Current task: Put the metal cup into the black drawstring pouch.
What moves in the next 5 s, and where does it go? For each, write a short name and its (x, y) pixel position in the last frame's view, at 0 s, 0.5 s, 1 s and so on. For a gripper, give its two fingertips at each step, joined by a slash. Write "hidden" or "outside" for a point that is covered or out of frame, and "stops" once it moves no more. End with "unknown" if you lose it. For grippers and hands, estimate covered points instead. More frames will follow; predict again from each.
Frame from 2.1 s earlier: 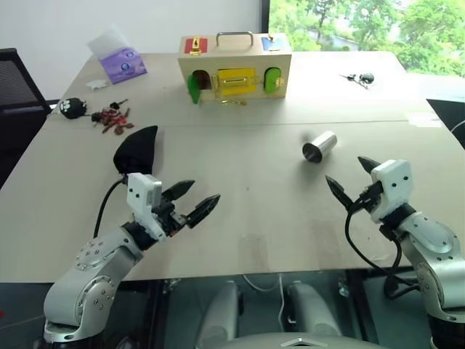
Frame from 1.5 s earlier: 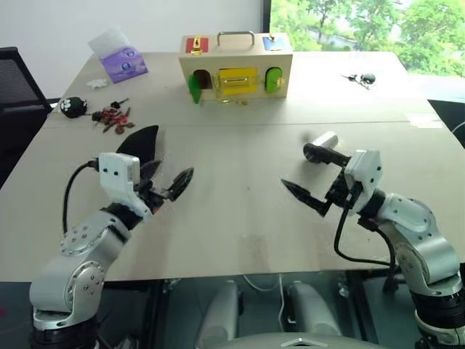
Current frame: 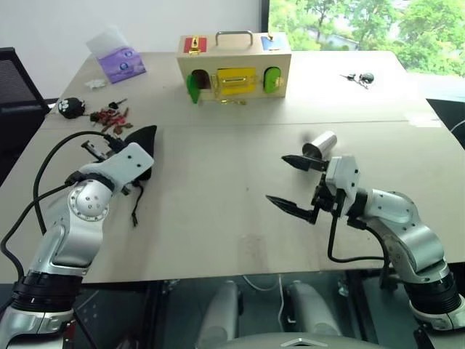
metal cup: (320, 147) (320, 147) (320, 147) (320, 147) (320, 147) hidden (284, 163) (249, 193) (236, 191) (227, 186) (230, 172)
black drawstring pouch: (137, 154) (174, 164) (192, 166) (192, 165) (190, 163) (191, 165) (192, 167) (196, 164) (202, 163) (206, 155) (199, 155)
left gripper: (120, 145)/(138, 168) (174, 166)/(177, 171) (197, 167)/(199, 173) (196, 165)/(198, 171) (195, 164)/(197, 169) (195, 167)/(197, 172) (199, 166)/(201, 171) (201, 160)/(203, 165) (208, 161)/(210, 166) (214, 163)/(215, 167) (211, 176)/(212, 181)
right gripper: (265, 196)/(281, 157) (278, 177)/(299, 143) (282, 170)/(304, 138) (299, 160)/(324, 136) (314, 151)/(328, 142) (320, 147)/(324, 142) (290, 158)/(292, 149) (259, 186)/(256, 177) (246, 183)/(244, 175) (235, 179)/(234, 172) (235, 171)/(238, 163)

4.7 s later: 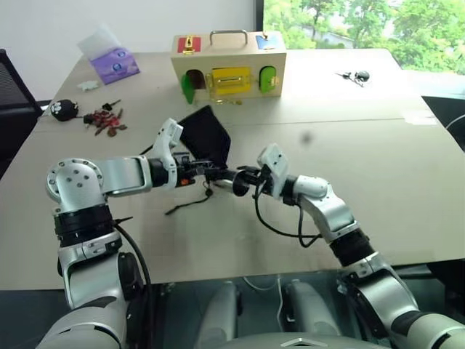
metal cup: (228, 180) (231, 167) (230, 167) (230, 173) (227, 177) (224, 179) (217, 189) (207, 194) (210, 183) (217, 162) hidden
black drawstring pouch: (206, 140) (195, 166) (192, 177) (190, 177) (187, 176) (183, 175) (179, 172) (179, 171) (187, 178) (201, 166) (215, 146)
left gripper: (214, 165)/(215, 169) (210, 183)/(211, 188) (197, 185)/(198, 190) (195, 184)/(196, 189) (193, 185)/(194, 190) (189, 186)/(189, 191) (185, 181)/(186, 187) (187, 178)/(188, 183) (202, 180)/(204, 186) (225, 168)/(227, 173) (244, 152)/(246, 157)
right gripper: (233, 176)/(235, 169) (237, 168)/(240, 159) (237, 168)/(240, 159) (237, 173)/(240, 164) (235, 175)/(238, 167) (234, 178)/(237, 170) (229, 186)/(230, 178) (218, 191)/(219, 183) (217, 182)/(218, 174) (220, 163)/(223, 156) (231, 149)/(235, 142)

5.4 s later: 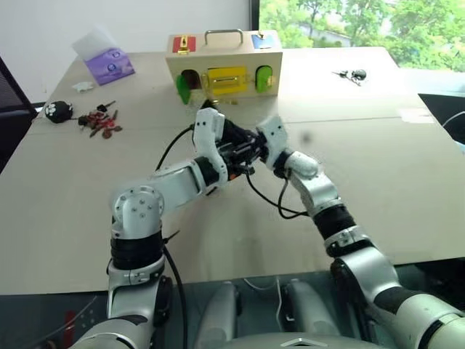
metal cup: hidden hidden hidden (246, 151) (251, 153) (246, 161) (249, 169) (248, 170) (258, 171) (266, 173) (263, 191)
black drawstring pouch: (226, 134) (223, 133) (215, 134) (208, 136) (204, 138) (199, 145) (191, 156) (192, 158) (187, 162) (194, 152) (216, 149)
left gripper: (256, 142)/(258, 147) (253, 141)/(255, 146) (243, 134)/(245, 138) (230, 126)/(233, 130) (220, 124)/(224, 128) (215, 130)/(218, 134) (210, 139)/(213, 143) (206, 143)/(209, 148) (187, 161)/(188, 166) (184, 155)/(184, 159) (208, 153)/(208, 157)
right gripper: (240, 142)/(243, 135) (235, 141)/(239, 134) (238, 146)/(243, 124) (252, 150)/(255, 116) (263, 153)/(269, 125) (254, 161)/(268, 146) (254, 168)/(263, 155) (252, 168)/(255, 160) (264, 168)/(267, 160) (274, 170)/(276, 162) (275, 188)/(275, 179)

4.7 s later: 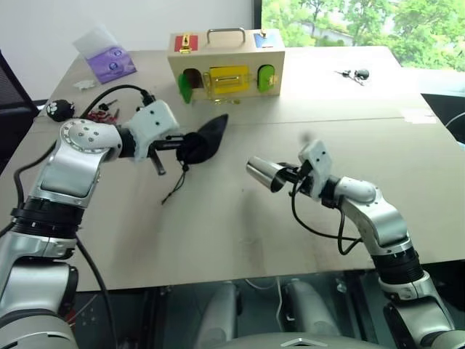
metal cup: (267, 174) (261, 202) (245, 177) hidden hidden hidden hidden (226, 132) (232, 131) (244, 130) (256, 129)
black drawstring pouch: (203, 142) (225, 153) (227, 150) (219, 159) (212, 161) (212, 154) (218, 146) (224, 138) (233, 135) (245, 135) (258, 135)
left gripper: (190, 142)/(190, 145) (219, 161)/(219, 165) (221, 157)/(221, 161) (231, 166)/(232, 170) (237, 167)/(238, 171) (235, 156)/(237, 160) (229, 140)/(230, 145) (222, 125)/(224, 129) (221, 117)/(226, 122) (226, 114)/(236, 122) (231, 111)/(247, 122)
right gripper: (275, 171)/(278, 163) (274, 199)/(274, 190) (255, 176)/(258, 167) (235, 164)/(239, 157) (224, 159)/(227, 152) (224, 159)/(230, 150) (229, 167)/(240, 155) (235, 176)/(251, 161) (233, 167)/(251, 153) (248, 130)/(258, 120) (263, 94)/(266, 87)

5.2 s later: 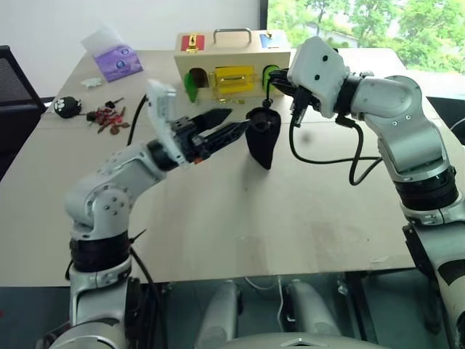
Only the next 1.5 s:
black drawstring pouch: (263, 135) (262, 137) (259, 141) (253, 151)
left gripper: (232, 110)/(251, 121) (262, 100)/(274, 110) (277, 100)/(283, 106) (264, 107)/(277, 118)
right gripper: (269, 79)/(269, 73) (272, 77)/(272, 71) (285, 78)/(289, 71) (346, 95)/(361, 79)

